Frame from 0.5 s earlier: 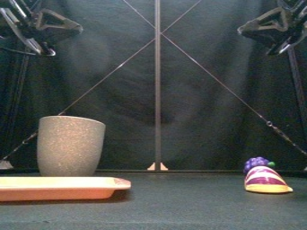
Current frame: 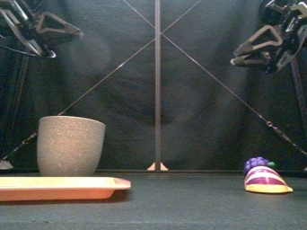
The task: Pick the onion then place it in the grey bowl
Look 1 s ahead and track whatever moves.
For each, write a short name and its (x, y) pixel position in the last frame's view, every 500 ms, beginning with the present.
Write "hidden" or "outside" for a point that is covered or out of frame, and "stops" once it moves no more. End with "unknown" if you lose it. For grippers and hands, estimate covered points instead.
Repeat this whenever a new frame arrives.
robot's right gripper: (246, 53) (255, 88) (284, 122)

